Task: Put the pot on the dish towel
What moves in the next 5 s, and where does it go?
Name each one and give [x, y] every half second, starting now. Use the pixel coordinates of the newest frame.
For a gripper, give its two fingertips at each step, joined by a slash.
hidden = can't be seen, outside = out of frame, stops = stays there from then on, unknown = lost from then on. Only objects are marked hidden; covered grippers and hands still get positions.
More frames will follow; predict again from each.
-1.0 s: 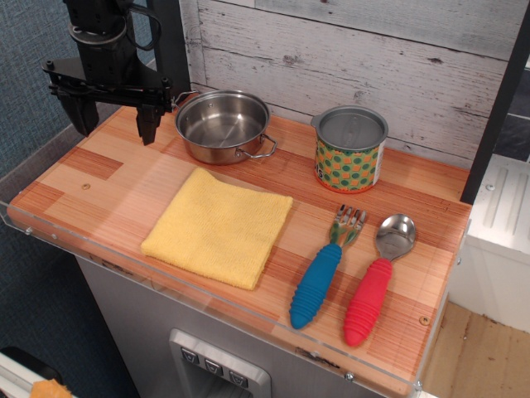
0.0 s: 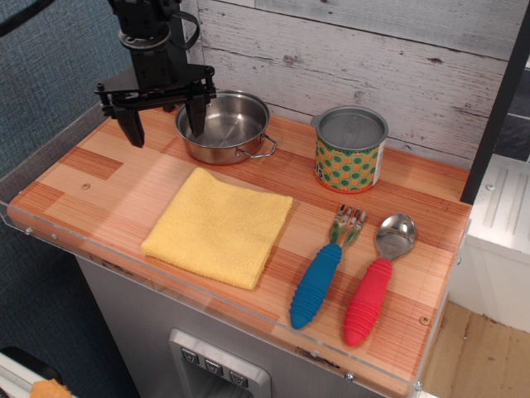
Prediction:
small silver pot: [223, 127] [223, 127] [223, 127] [231, 125] [233, 126] [222, 130] [210, 134] [217, 175] [217, 197] [221, 208] [220, 217]
black robot gripper: [139, 146]/[198, 136] [160, 148]/[212, 135] [171, 157]/[222, 143] [184, 153]/[211, 144] [188, 149]/[201, 144] [173, 153]/[187, 149] [157, 158]/[172, 154] [159, 197]/[174, 194] [158, 215]/[173, 213] [160, 222]/[177, 220] [154, 226]/[185, 225]

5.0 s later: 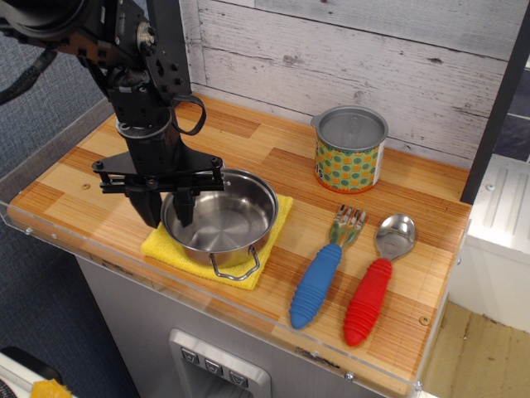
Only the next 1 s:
black robot gripper: [154, 226]/[185, 225] [130, 189]/[194, 188] [143, 133]/[209, 138]

